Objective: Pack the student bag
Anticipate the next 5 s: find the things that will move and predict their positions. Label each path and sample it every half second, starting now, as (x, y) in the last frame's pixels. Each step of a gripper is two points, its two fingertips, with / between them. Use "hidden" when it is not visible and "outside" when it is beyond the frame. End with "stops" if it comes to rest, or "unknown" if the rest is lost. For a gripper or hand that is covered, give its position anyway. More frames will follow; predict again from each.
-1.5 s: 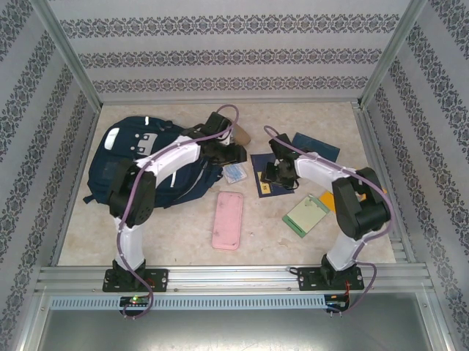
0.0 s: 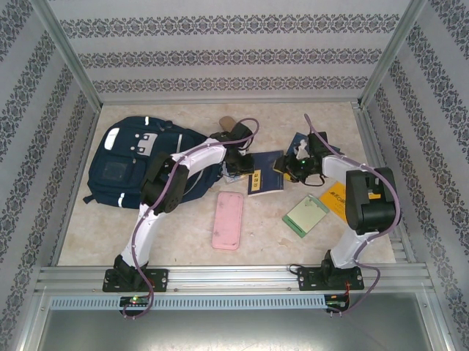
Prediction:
navy backpack: (152, 162) (152, 162) (152, 162) (152, 162) (152, 162) (156, 160) (161, 157) (162, 155) (162, 155) (161, 160) (157, 166)
navy book with yellow label: (266, 173) (268, 171) (268, 165) (258, 156) (247, 156) (225, 150) (196, 146) hidden hidden hidden hidden
robot's left gripper: (248, 175)/(250, 174) (249, 176)/(255, 176) (218, 143)/(229, 142) (186, 162)/(197, 164) (187, 163)/(188, 163) (168, 137)/(169, 137) (164, 133)/(164, 132) (166, 129)/(166, 129) (166, 128)/(166, 128) (165, 136)/(165, 136) (167, 150)/(173, 148)
robot's right gripper: (273, 169)/(279, 174) (271, 171)/(272, 173) (273, 162)/(274, 163) (259, 156)/(260, 157) (249, 157)/(251, 158) (228, 150)/(229, 151) (188, 144)/(189, 146) (158, 152)/(159, 153) (158, 156)/(167, 161) (190, 156)/(200, 161) (263, 155)/(271, 160)

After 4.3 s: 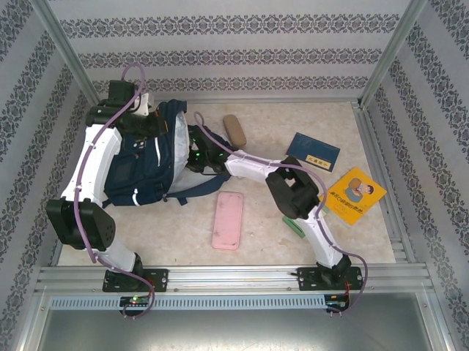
navy backpack: (162, 156) (159, 165) (153, 167) (150, 165) stops
teal-blue book with yellow label: (313, 152) (313, 152) (313, 152) (313, 152) (288, 159) (286, 160) (285, 160) (286, 172) (288, 177) (287, 177) (281, 176)
robot's left gripper: (164, 130)/(165, 130) (166, 148)/(170, 147) (171, 150)/(182, 146) (185, 156)/(196, 153) (197, 160)/(208, 157) (225, 160)/(236, 159) (230, 161)/(241, 160) (227, 163)/(238, 162) (235, 165)/(246, 164) (258, 164)/(269, 164) (259, 171)/(269, 171)
robot's right gripper: (172, 158)/(182, 163) (232, 156)/(241, 161) (304, 148)/(310, 152) (301, 147)/(306, 149) (275, 160)/(280, 162) (282, 146)/(289, 150) (270, 136)/(275, 139) (257, 160)/(262, 162) (272, 166)/(285, 171) (298, 171)/(312, 180) (286, 168)/(298, 175)

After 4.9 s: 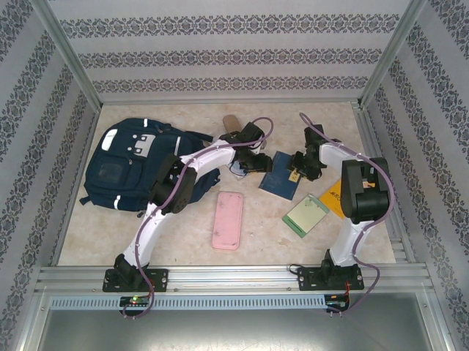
teal-blue book with yellow label: (282, 176) (274, 177) (274, 177) (274, 178) (273, 170) (270, 150) (267, 145) (260, 149) (247, 154) (241, 154) (218, 154)
robot's left gripper: (259, 171)/(269, 171) (259, 172)/(269, 171) (260, 174)/(267, 171) (273, 177)/(278, 173) (273, 171)/(275, 170) (267, 149)/(268, 148) (265, 144)/(266, 143) (220, 142)/(229, 139) (182, 164)/(195, 166) (185, 172)/(185, 172) (174, 144)/(174, 144)
robot's right gripper: (290, 169)/(302, 176) (282, 173)/(294, 179) (285, 175)/(293, 180) (281, 174)/(289, 179) (282, 164)/(293, 173) (278, 145)/(283, 157) (278, 143)/(278, 144) (274, 145)/(274, 146) (256, 150)/(257, 151) (251, 150)/(252, 151) (230, 150)/(230, 151)

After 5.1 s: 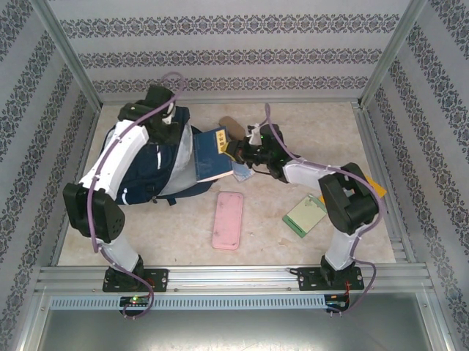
navy backpack: (158, 159) (160, 156) (161, 155) (161, 158) (155, 163) (148, 166) stops
yellow picture book: (353, 196) (353, 196) (353, 196) (353, 196) (353, 196) (353, 196) (352, 191) (325, 175) (311, 173) (302, 174) (293, 175)
robot's left gripper: (170, 140)/(171, 140) (164, 133)/(164, 133) (166, 133)/(167, 132) (163, 136)/(164, 136) (166, 154)/(168, 154) (166, 157)/(180, 153) (181, 155)/(196, 150) (190, 158)/(204, 154) (191, 159)/(206, 155) (215, 159)/(229, 157) (222, 157)/(236, 154)
robot's right gripper: (223, 150)/(224, 151) (185, 142)/(186, 143) (156, 152)/(160, 156) (173, 151)/(182, 159) (217, 159)/(227, 165) (303, 172)/(314, 183) (343, 186)/(352, 199) (309, 167)/(320, 175) (277, 174)/(289, 178) (289, 171)/(301, 177) (268, 160)/(278, 164)

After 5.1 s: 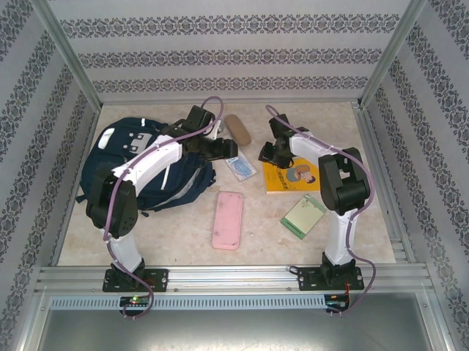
yellow picture book: (292, 175) (283, 176) (283, 176) (278, 174) (277, 174) (277, 175) (278, 174) (280, 174) (280, 158) (278, 146) (273, 146)
green notepad: (303, 216) (303, 216) (303, 216) (305, 206) (306, 207) (306, 207) stops
robot's left gripper: (223, 157)/(236, 155) (240, 160)/(251, 159) (260, 167)/(271, 166) (256, 178)/(265, 177) (255, 175)/(266, 174) (257, 176)/(265, 174) (265, 172)/(270, 168) (269, 175)/(271, 174) (268, 158)/(270, 156) (267, 146)/(268, 144) (243, 146)/(251, 142)
robot's right gripper: (263, 160)/(273, 164) (260, 173)/(274, 178) (281, 184)/(295, 195) (284, 173)/(296, 183) (284, 174)/(296, 182) (283, 175)/(294, 182) (286, 175)/(297, 182) (282, 173)/(295, 182) (285, 156)/(293, 172) (284, 140)/(284, 149) (281, 144)/(281, 147)

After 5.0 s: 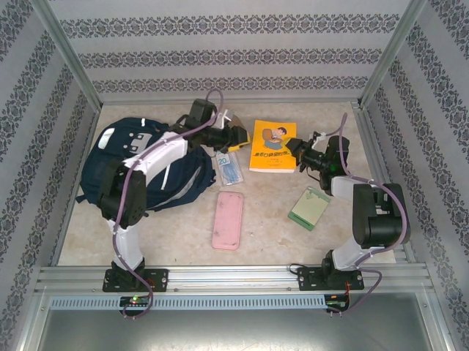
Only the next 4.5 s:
navy backpack: (147, 165) (147, 165) (147, 165) (152, 162) (158, 160) (160, 160) (160, 161) (160, 166) (155, 167) (152, 167)
yellow picture book: (273, 146) (258, 150) (242, 154) (218, 154) (201, 152) hidden hidden hidden hidden hidden
robot's left gripper: (242, 146)/(250, 141) (185, 161)/(198, 162) (180, 170)/(181, 171) (173, 151)/(174, 151) (164, 139)/(165, 139) (169, 139)/(169, 139) (169, 141)/(169, 141) (173, 151)/(174, 151) (175, 161)/(179, 160) (175, 167)/(177, 166)
robot's right gripper: (281, 144)/(281, 147) (262, 147)/(263, 150) (250, 149)/(251, 152) (226, 149)/(227, 152) (194, 146)/(195, 149) (161, 153)/(163, 155) (168, 155)/(176, 161) (209, 163)/(218, 167) (235, 185)/(247, 188) (231, 205)/(243, 206)

